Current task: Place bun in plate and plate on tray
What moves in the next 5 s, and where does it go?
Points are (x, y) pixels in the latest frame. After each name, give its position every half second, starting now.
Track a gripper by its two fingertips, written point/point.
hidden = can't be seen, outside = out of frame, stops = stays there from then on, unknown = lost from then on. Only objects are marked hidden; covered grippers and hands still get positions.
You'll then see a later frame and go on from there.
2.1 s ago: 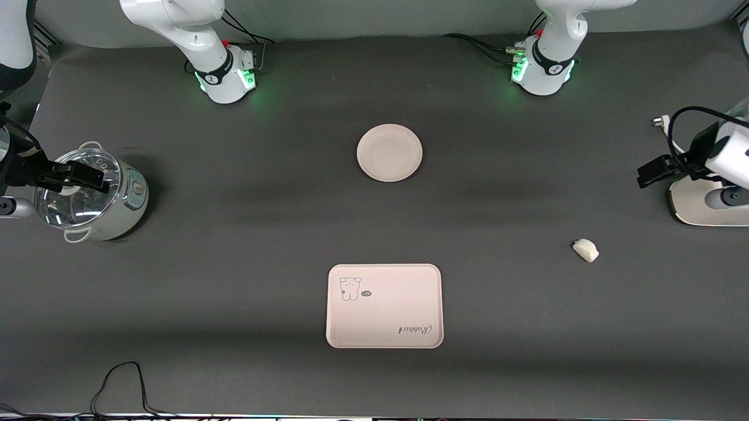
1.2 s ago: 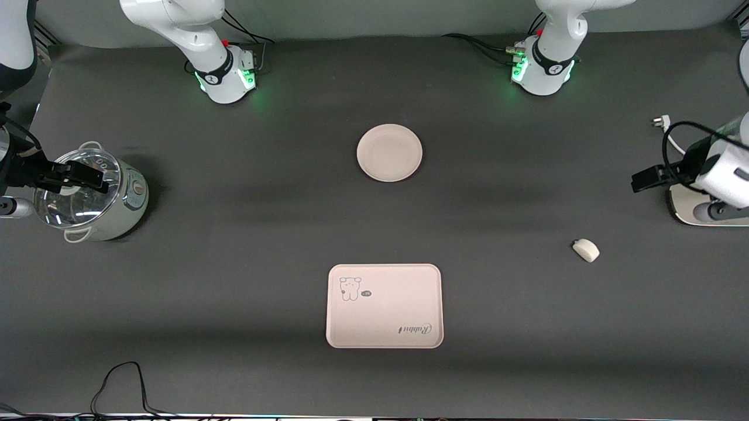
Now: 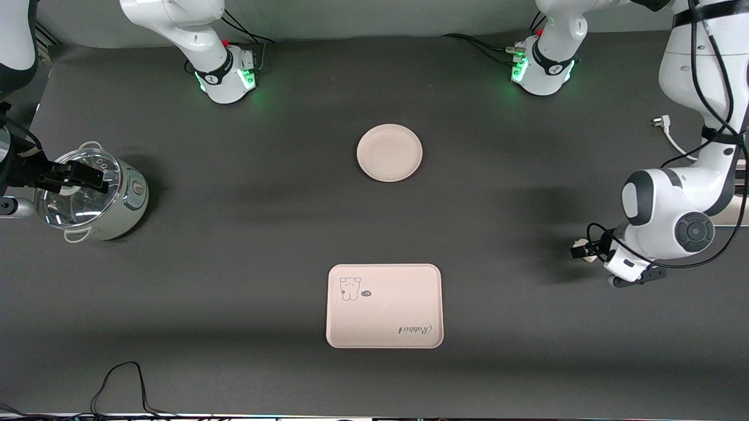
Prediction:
white bun: (585, 249) (585, 249) (587, 250) (622, 203) (625, 131) (509, 134) (417, 141) hidden hidden hidden (372, 152)
robot's left gripper: (575, 252)/(605, 244) (575, 252)/(601, 246) (587, 251)/(591, 250) (640, 200)/(643, 200) (637, 128)/(640, 128) (488, 119)/(491, 118) (416, 142)/(419, 141) (398, 158)/(399, 158) (388, 158)/(398, 155) (385, 164)/(414, 153) (393, 169)/(422, 158)

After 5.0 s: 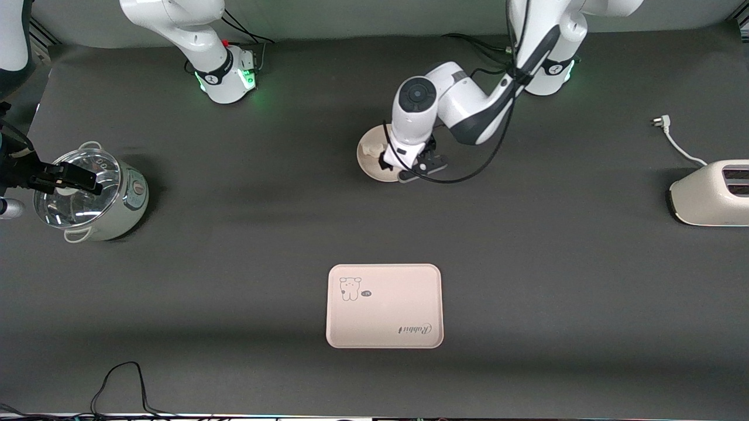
robot's left gripper: (391, 167)/(420, 156) (485, 198)/(522, 186) (612, 210)/(655, 200) (647, 203)/(694, 194) (634, 209)/(681, 201) (647, 197)/(697, 189) (646, 193)/(695, 185) (648, 193)/(695, 184) (648, 193)/(694, 187) (641, 195)/(687, 190) (641, 195)/(687, 190)
robot's right gripper: (55, 189)/(98, 191) (70, 190)/(113, 189) (140, 181)/(182, 175) (238, 154)/(280, 150) (313, 116)/(352, 110) (312, 113)/(348, 106) (323, 142)/(355, 138) (334, 154)/(364, 150) (343, 164)/(371, 160) (343, 168)/(370, 164) (349, 169)/(366, 167)

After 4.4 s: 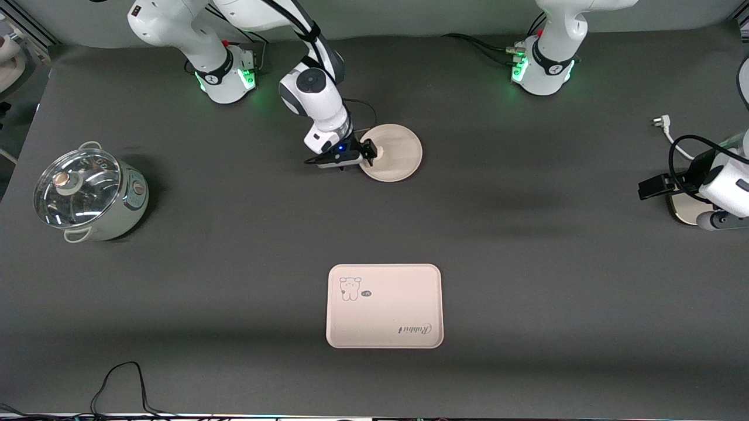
white bun: (372, 152) (373, 154) (373, 156) (374, 158) (375, 156) (377, 138) (371, 170) (376, 243) (373, 280) (375, 287) (376, 290)
round beige plate: (390, 152) (390, 156) (390, 160) (390, 163) (391, 163) (395, 146) (390, 178) (394, 255) (392, 294) (391, 301) (391, 304)
robot's right gripper: (343, 168)/(370, 164) (347, 169)/(368, 166) (355, 169)/(362, 168) (359, 169)/(361, 168) (355, 168)/(356, 168) (358, 150)/(359, 149) (350, 185)/(351, 184) (353, 258)/(354, 257) (353, 293)/(354, 293) (354, 300)/(355, 300) (346, 299)/(363, 300)

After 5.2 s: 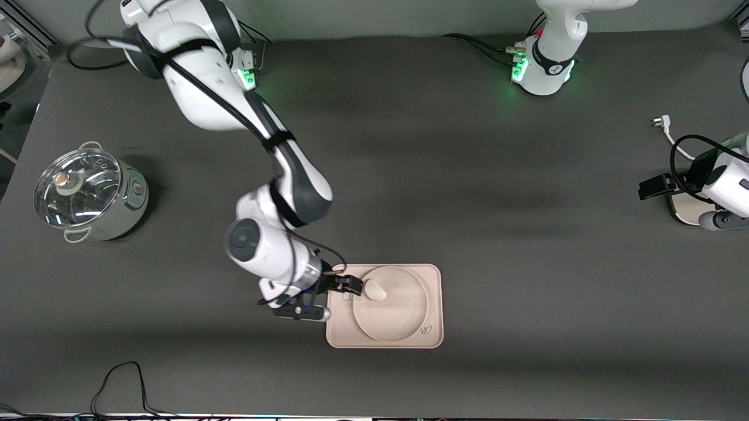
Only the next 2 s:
robot's left gripper: (642, 195)/(687, 190) (642, 195)/(687, 190) (639, 196)/(684, 191) (654, 199)/(701, 194) (663, 194)/(712, 190)
robot's right gripper: (329, 290)/(358, 292) (226, 238)/(263, 241) (95, 188)/(137, 185) (75, 190)/(118, 189) (74, 189)/(116, 189)

